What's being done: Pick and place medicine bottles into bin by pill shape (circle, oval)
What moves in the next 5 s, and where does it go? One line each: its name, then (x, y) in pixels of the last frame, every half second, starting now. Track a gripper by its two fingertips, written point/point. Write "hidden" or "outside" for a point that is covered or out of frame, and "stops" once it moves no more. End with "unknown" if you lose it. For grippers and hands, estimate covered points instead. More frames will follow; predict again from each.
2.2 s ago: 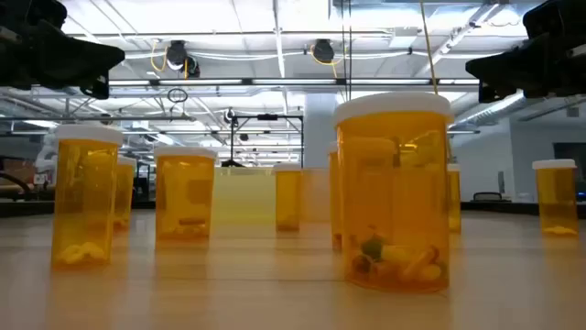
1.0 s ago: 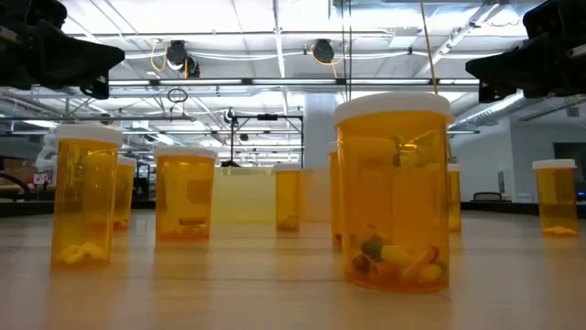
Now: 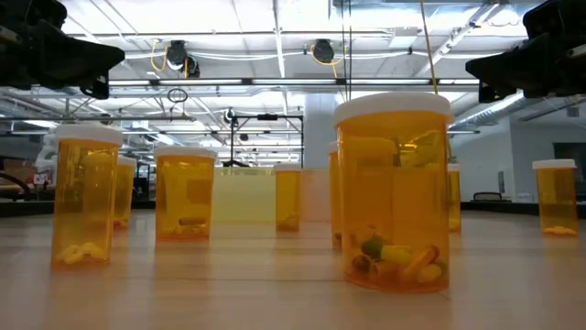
robot's left gripper: (123, 55)/(120, 54) (123, 55)/(120, 54) (123, 55)/(120, 54) (123, 55)/(120, 54) (123, 55)/(120, 54) (123, 55)/(120, 54) (123, 55)/(120, 53) outside outside outside outside
robot's right gripper: (470, 72)/(470, 72) (470, 72)/(470, 72) (469, 63)/(469, 63) (469, 22)/(469, 22) outside outside outside outside outside outside (446, 11)/(446, 11)

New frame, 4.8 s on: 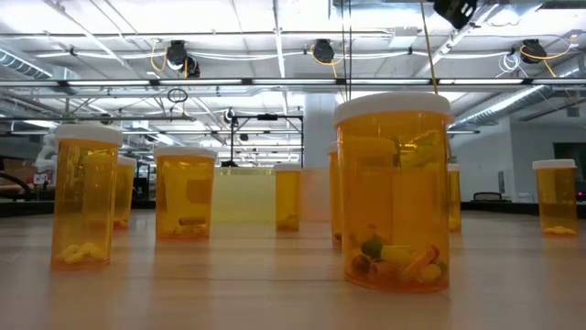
robot's right gripper: outside (466, 37)/(466, 37) (451, 89)/(447, 95) (444, 100)/(430, 119) (426, 137)/(415, 149) (437, 160)/(423, 166) (440, 162)/(427, 167) (442, 171)/(433, 176) (440, 181)/(434, 184) (438, 181)/(433, 183) (427, 174)/(423, 179)

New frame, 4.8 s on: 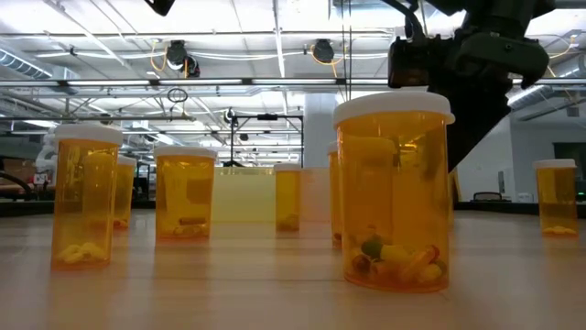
robot's right gripper: (433, 178)/(429, 181) (398, 143)/(397, 151) (353, 93)/(354, 102) (352, 116)/(355, 120) (357, 130)/(362, 132) (366, 156)/(372, 157) (373, 172)/(380, 172) (373, 178)/(379, 178) (372, 178)/(381, 178) (367, 175)/(376, 176) (366, 132)/(374, 136)

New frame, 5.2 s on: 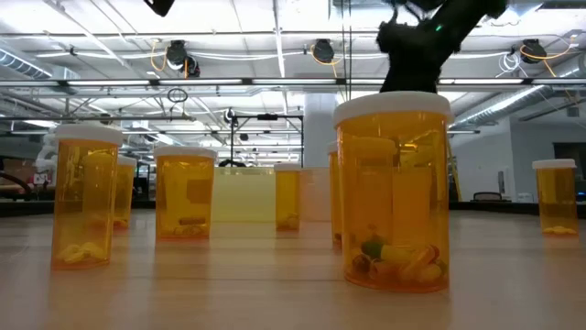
robot's left gripper: outside (205, 10)/(203, 7) (177, 39)/(166, 14) (32, 17)/outside outside outside outside outside outside outside (37, 160)/(8, 157)
robot's right gripper: (377, 106)/(382, 114) (415, 51)/(411, 64) (446, 20)/(429, 39) (466, 4)/(444, 27) outside/(454, 12) outside/(440, 19) outside/(440, 18) outside/(435, 8) outside/(434, 6) outside outside

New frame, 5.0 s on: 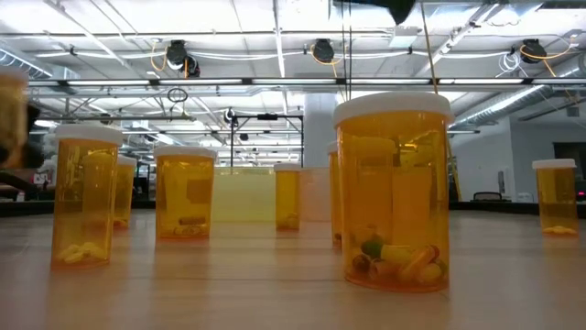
amber pill bottle with white cap: (4, 117) (65, 75) (116, 36) (117, 59) (129, 73) (126, 73) (124, 73) (124, 72) (133, 64) (192, 79) (265, 99)
robot's left gripper: (37, 160)/(8, 157) (126, 94)/(112, 82) (145, 82)/(132, 71) (147, 113)/(135, 106) (154, 119)/(143, 114) (151, 120)/(140, 114) (151, 118)/(139, 111) (149, 117)/(130, 105) (151, 115)/(122, 91) (139, 114)/(103, 87) (129, 108)/(88, 75)
robot's right gripper: outside outside outside outside/(143, 5) (114, 13)/(145, 49) (102, 12)/(127, 44) (109, 25)/(125, 45) (112, 28)/(125, 45) (123, 25)/(135, 43) outside/(187, 16) (273, 29)/(275, 38)

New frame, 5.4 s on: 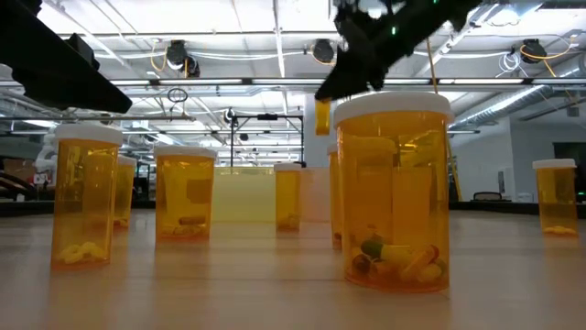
amber pill bottle with white cap: (322, 115) (324, 160) (330, 182) hidden hidden hidden hidden hidden hidden hidden hidden
robot's left gripper: (131, 107)/(91, 75) (147, 111)/(116, 83) (141, 109)/(109, 80) (138, 109)/(103, 77) stops
robot's right gripper: (316, 98)/(321, 101) (316, 143)/(321, 145) (320, 177)/(325, 177) (329, 185)/(334, 185) (329, 183)/(337, 183) (341, 142)/(347, 146) (395, 88)/(392, 99) (483, 63)/(463, 84) (561, 75)/(535, 101) (582, 119)/(545, 132) (560, 149)/(530, 154)

